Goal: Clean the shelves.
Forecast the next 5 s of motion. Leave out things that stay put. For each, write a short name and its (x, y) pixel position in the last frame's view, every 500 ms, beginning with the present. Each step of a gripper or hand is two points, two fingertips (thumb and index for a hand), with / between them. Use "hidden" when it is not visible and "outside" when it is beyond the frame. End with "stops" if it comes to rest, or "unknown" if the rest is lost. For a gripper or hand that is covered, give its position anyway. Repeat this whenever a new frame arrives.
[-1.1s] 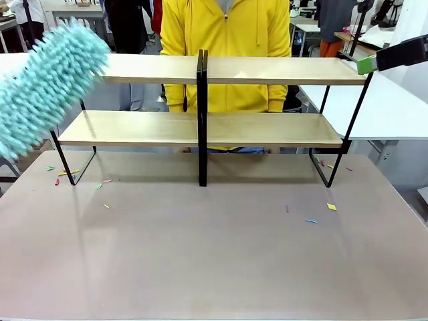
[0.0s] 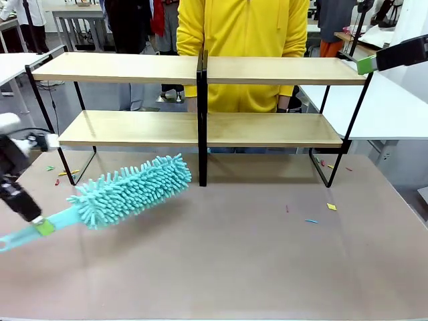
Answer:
turquoise microfiber duster: (106, 200) (114, 196) (107, 186) (72, 204) (33, 233) (24, 213) (18, 199) hidden hidden hidden hidden
yellow paper scrap: hidden hidden (106, 206) (108, 207) (108, 222) (105, 248) stops
hand on the left: (197, 121)/(193, 129) (202, 117)/(199, 125) stops
robot's left gripper: (49, 236)/(49, 235) (83, 227)/(81, 227) (86, 210)/(83, 211) (52, 215)/(48, 216) outside outside outside outside outside outside outside

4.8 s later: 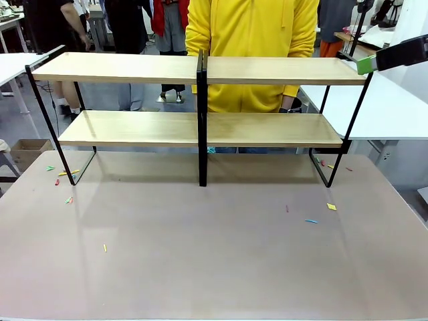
turquoise microfiber duster: hidden hidden hidden hidden (92, 187) (109, 202) (105, 211) (100, 219) (97, 228) (95, 238) (94, 246)
two-tier wooden shelf with black frame: (120, 109) (120, 109) (120, 109) (120, 109) (123, 107) (126, 104) stops
turquoise microfiber duster: (210, 140) (210, 140) (210, 140) (210, 140) (210, 140) (178, 130) (135, 121) (146, 132) (155, 134) (164, 135) (171, 135)
hand on the left: (204, 116)/(201, 124) (204, 116)/(201, 124) (204, 116)/(201, 124) (204, 116)/(201, 124) (204, 116)/(200, 124) (184, 109)/(179, 115) (161, 99)/(153, 103) (172, 105)/(165, 108) (178, 107)/(172, 110) (183, 109)/(177, 112) (187, 110)/(181, 114)
hand on the right: (280, 118)/(282, 126) (280, 118)/(282, 126) (279, 118)/(282, 126) (279, 118)/(281, 126) (278, 118)/(281, 126) (256, 107)/(254, 116) (230, 98)/(225, 109) (251, 119)/(249, 129) (259, 129)/(258, 138) (263, 136)/(262, 145) (267, 141)/(266, 151)
robot's left gripper: outside outside outside outside outside (51, 194)/(53, 195) (31, 194)/(33, 195) (19, 190)/(28, 193) outside/(11, 196) outside outside
robot's right gripper: (392, 60)/(360, 67) (389, 65)/(357, 70) (340, 134)/(330, 113) (346, 212)/(338, 181) (347, 209)/(338, 177) (348, 209)/(339, 177) (348, 209)/(339, 177) (348, 209)/(340, 177) (348, 209)/(340, 177) (349, 205)/(341, 173) (358, 148)/(360, 106)

